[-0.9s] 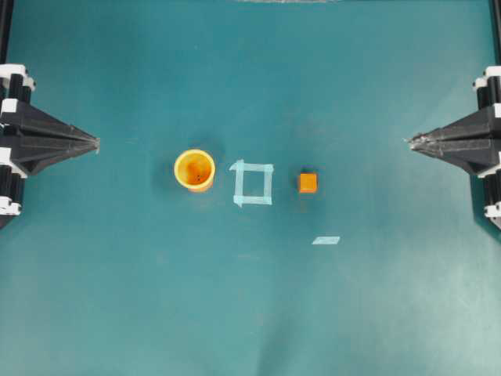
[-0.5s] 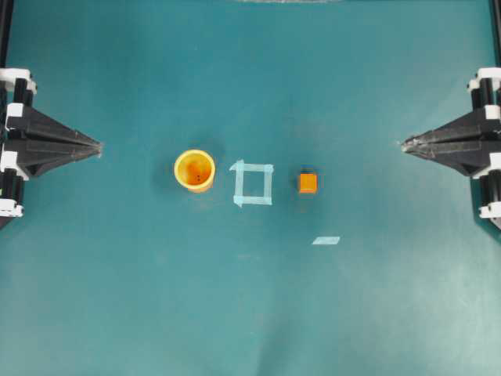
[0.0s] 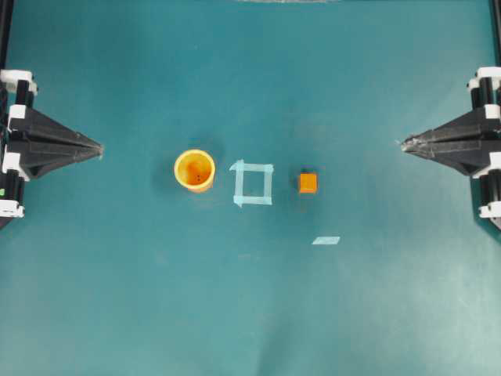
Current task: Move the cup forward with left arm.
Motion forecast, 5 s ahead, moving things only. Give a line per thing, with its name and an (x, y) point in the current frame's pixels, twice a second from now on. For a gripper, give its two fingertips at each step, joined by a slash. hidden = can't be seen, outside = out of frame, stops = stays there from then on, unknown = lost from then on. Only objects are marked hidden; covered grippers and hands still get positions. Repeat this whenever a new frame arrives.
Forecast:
orange cup: (194, 171) (194, 171) (194, 171) (194, 171) (194, 171) (194, 171) (194, 171) (195, 171) (195, 171) (199, 177) (203, 195)
robot's left gripper: (102, 144)/(101, 152) (105, 126)/(100, 172) (108, 115)/(105, 176) (157, 135)/(156, 188) (175, 159)/(172, 207) (173, 135)/(175, 184) (184, 147)/(184, 196) (202, 148)/(203, 196) (209, 151)/(209, 197) (210, 157)/(210, 198) (215, 170)/(212, 210)
robot's right gripper: (414, 153)/(413, 133) (415, 152)/(413, 132) (416, 151)/(414, 131) (423, 144)/(421, 123) (438, 140)/(436, 118) stops

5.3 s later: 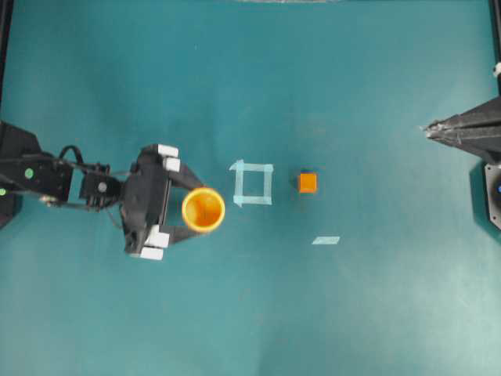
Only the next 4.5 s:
orange cup: (204, 210) (194, 262) (185, 313) (178, 356) (177, 359) (177, 363) stops
robot's left gripper: (217, 192)/(211, 233) (217, 250)/(203, 293) (208, 310)/(186, 352) (200, 345)/outside (200, 352)/outside stops

